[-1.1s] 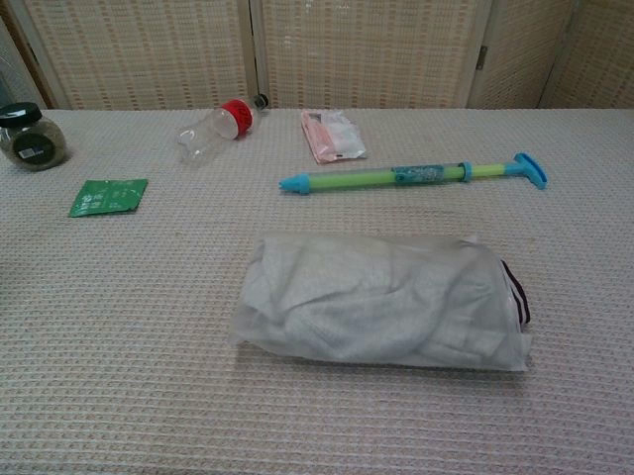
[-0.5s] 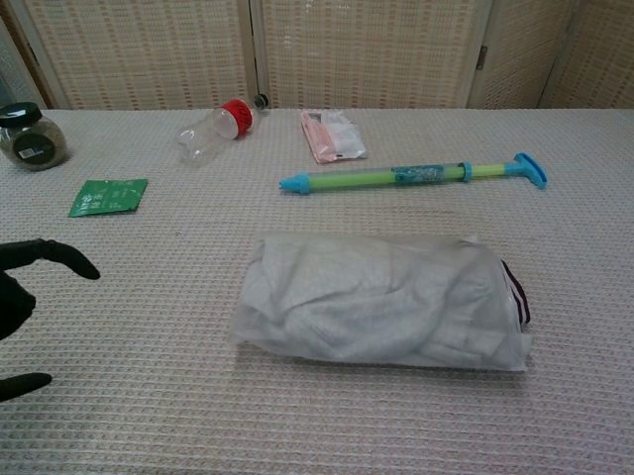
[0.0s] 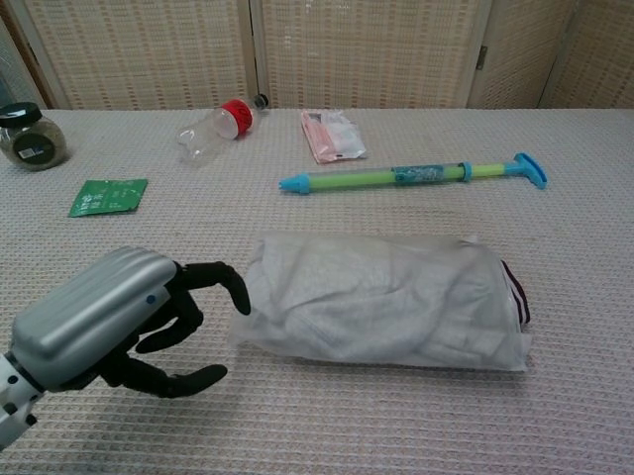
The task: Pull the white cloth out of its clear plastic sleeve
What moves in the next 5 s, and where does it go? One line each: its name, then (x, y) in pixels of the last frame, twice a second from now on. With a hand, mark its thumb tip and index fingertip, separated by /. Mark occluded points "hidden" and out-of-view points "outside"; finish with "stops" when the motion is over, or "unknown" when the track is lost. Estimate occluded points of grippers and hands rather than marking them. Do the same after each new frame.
clear plastic sleeve: (379, 301) (379, 301) (382, 299) (380, 300) (377, 298) (371, 296) (364, 295) (357, 294) (343, 290) (299, 273) (217, 237)
white cloth with dark trim: (384, 300) (384, 300) (387, 299) (386, 300) (384, 298) (381, 297) (375, 296) (371, 296) (394, 299) (460, 299) (533, 295)
left robot hand: (226, 370)/(246, 313) (258, 369)/(275, 318) (274, 348)/(274, 331) (273, 343)/(269, 335) (268, 334)/(265, 326) (261, 323)/(257, 315) (252, 314)/(249, 306) (241, 300)/(238, 293) (222, 284)/(219, 277) (180, 254)/(178, 247) (101, 217)/(100, 210)
right robot hand: outside outside outside outside outside (562, 314)/(530, 260) (505, 332)/(479, 265) (487, 292)/(477, 284) (525, 261)/(515, 281) (577, 240)/(563, 264) outside

